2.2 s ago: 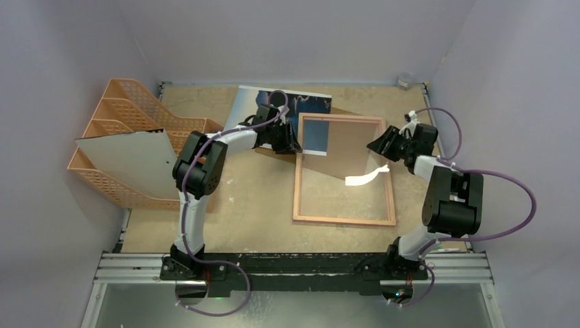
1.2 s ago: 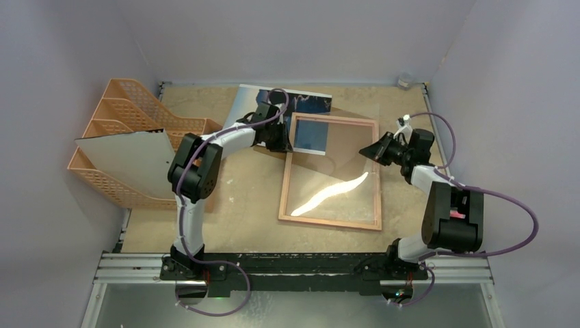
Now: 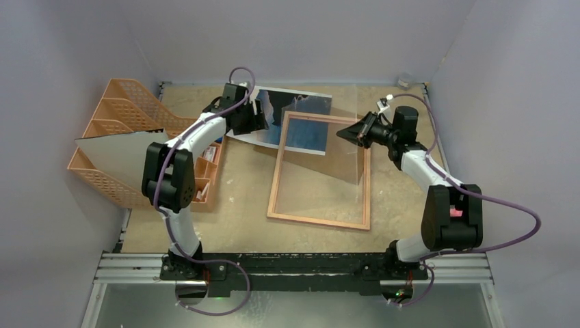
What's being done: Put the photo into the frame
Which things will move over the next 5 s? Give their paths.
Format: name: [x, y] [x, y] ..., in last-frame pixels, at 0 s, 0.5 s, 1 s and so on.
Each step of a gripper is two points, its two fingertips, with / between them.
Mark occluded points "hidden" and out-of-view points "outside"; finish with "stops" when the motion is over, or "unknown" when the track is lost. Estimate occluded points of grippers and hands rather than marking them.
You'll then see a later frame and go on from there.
clear plastic sheet: [311, 138] [306, 134] [306, 139] [314, 149] [319, 156] [322, 163] [323, 166] stops
robot's left gripper: [250, 131]/[268, 127] [240, 131]/[258, 125] [246, 134]/[263, 128] [260, 139]/[274, 134] [266, 144]/[280, 139] [272, 150]/[284, 146] stops
robot's right gripper: [338, 133]/[338, 133] [334, 122]/[334, 122] [335, 143]/[335, 143] [347, 145]/[347, 145] [347, 150]/[347, 150] [347, 155]/[347, 155] [348, 155]/[348, 155] [349, 156]/[349, 156] [347, 157]/[350, 159] [345, 160]/[349, 165] [347, 162]/[348, 163]

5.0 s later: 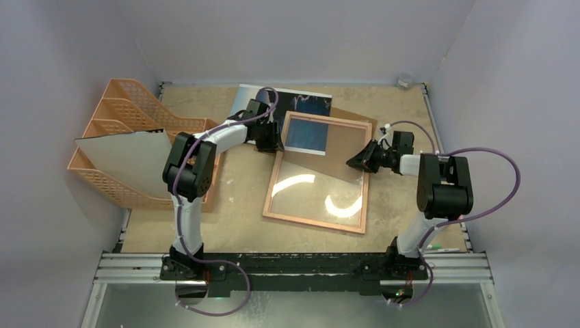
robot's left gripper: [275, 151]/[284, 149] [275, 151]/[285, 149] [273, 149]/[288, 147] [271, 148]/[287, 145] [275, 127]/[289, 124] [280, 128]/[291, 127] stops
robot's right gripper: [347, 162]/[348, 163] [347, 165]/[348, 165] [346, 163]/[347, 164] [346, 162]/[351, 166] [347, 166]/[347, 167] [346, 166]/[346, 167] [344, 165]/[348, 168] [344, 163]/[346, 165] [342, 166]/[348, 172] [342, 179]/[347, 184] [334, 185]/[341, 191]

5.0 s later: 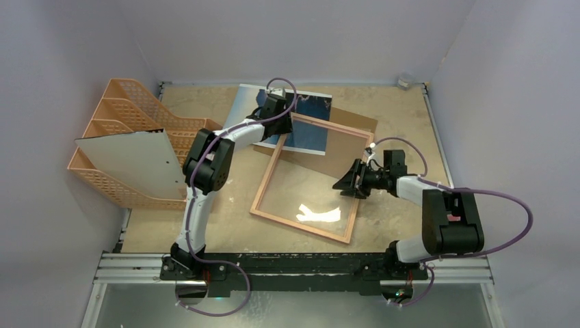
robot's left gripper: [283, 129]/[292, 128] [282, 130]/[296, 128] [268, 133]/[287, 130] [257, 169]/[272, 167] [262, 169]/[273, 167] [261, 169]/[271, 168] [260, 170]/[266, 169] [259, 169]/[265, 168] [260, 170]/[271, 168] [267, 173]/[279, 171] [270, 173]/[283, 170]
robot's right gripper: [333, 186]/[340, 192] [336, 189]/[337, 189] [333, 191]/[337, 196] [334, 195]/[335, 195] [328, 192]/[328, 192] [328, 189]/[328, 190] [325, 178]/[332, 183] [332, 167]/[345, 175] [348, 171]/[364, 182] [346, 172]/[361, 183] [358, 170]/[371, 180]

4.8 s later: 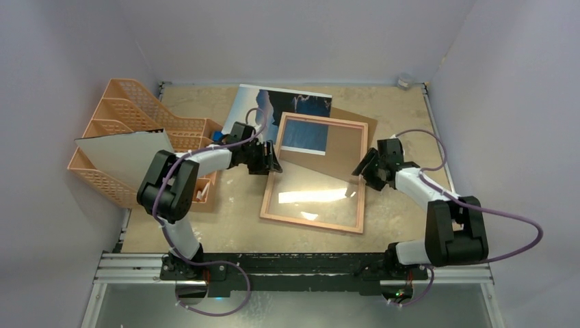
blue photo with white back: [280, 119] [280, 119] [280, 119] [280, 119] [280, 119] [281, 119] [274, 112] [257, 102] [229, 81] [222, 98] [229, 100]
robot's left gripper: [270, 173]/[282, 170] [254, 167]/[273, 163] [232, 149]/[251, 138] [236, 146]/[250, 132] [241, 140]/[251, 128] [249, 131]/[250, 129] [247, 104]/[248, 104] [235, 80]/[236, 79] [213, 60]/[214, 59] [214, 70]/[216, 70] [216, 71]/[217, 71]
robot's right gripper: [354, 173]/[367, 182] [361, 167]/[374, 179] [360, 159]/[373, 170] [358, 157]/[370, 168] [357, 159]/[368, 169] [357, 159]/[368, 168] [359, 152]/[370, 161] [358, 133]/[372, 143] [290, 101]/[311, 103] [226, 125]/[249, 117] [220, 119]/[242, 113]

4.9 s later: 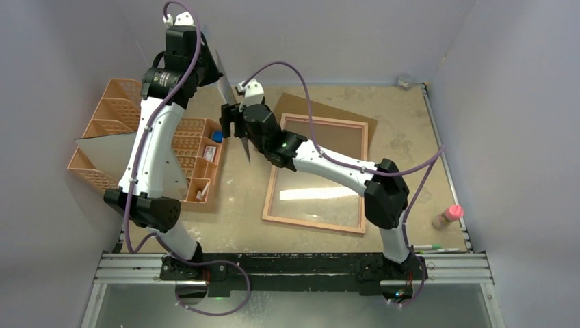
blue photo with white back: [228, 100] [231, 103] [233, 107] [228, 101] [231, 99] [285, 144] [308, 169] [314, 169] [313, 169] [317, 170] [319, 170]
robot's left gripper: [215, 71]/[217, 70] [219, 75]/[220, 75] [216, 77]/[223, 74] [197, 67]/[224, 57] [175, 51]/[204, 40] [201, 73]/[228, 65] [229, 101]/[252, 95] [242, 120]/[262, 114] [257, 152]/[275, 146] [258, 153]/[276, 148] [263, 161]/[281, 156]
robot's right gripper: [221, 119]/[243, 113] [226, 111]/[234, 109] [233, 108]/[233, 108] [230, 111]/[230, 111] [237, 87]/[237, 87] [311, 143]/[311, 143] [341, 166]/[341, 166] [345, 165]/[345, 165] [338, 165]/[344, 166] [347, 165]/[370, 169] [348, 164]/[372, 171]

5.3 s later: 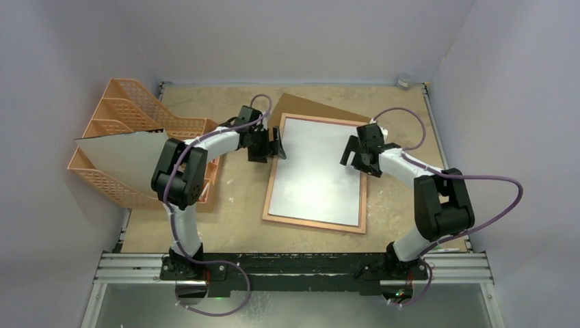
wooden picture frame: [320, 171] [326, 175] [333, 179] [338, 182] [338, 182] [338, 182] [338, 182] [336, 182] [334, 179] stops
blue photo with white back: [319, 170] [326, 174] [332, 178] [337, 181] [337, 181] [337, 181] [337, 181] [335, 181] [333, 179] stops
brown backing board: [316, 135] [318, 136] [319, 136] [319, 136] [319, 136] [319, 136] [318, 136] [315, 135] [311, 125] [308, 116] [306, 110]
robot's left gripper: [267, 161]/[285, 157] [279, 163]/[295, 159] [292, 168]/[308, 166] [282, 160]/[302, 159] [256, 125]/[277, 122] [252, 125]/[272, 122] [263, 121]/[277, 116] [267, 120]/[277, 114] [262, 114]/[271, 106] [258, 102]/[268, 96] [255, 105]/[265, 99]
robot's right gripper: [346, 163]/[369, 171] [348, 165]/[369, 174] [364, 175]/[384, 188] [368, 152]/[389, 167] [372, 124]/[391, 138] [363, 117]/[381, 129] [360, 111]/[375, 123] [358, 109]/[371, 120] [357, 99]/[366, 110] [358, 84]/[366, 93] [351, 73]/[359, 81]

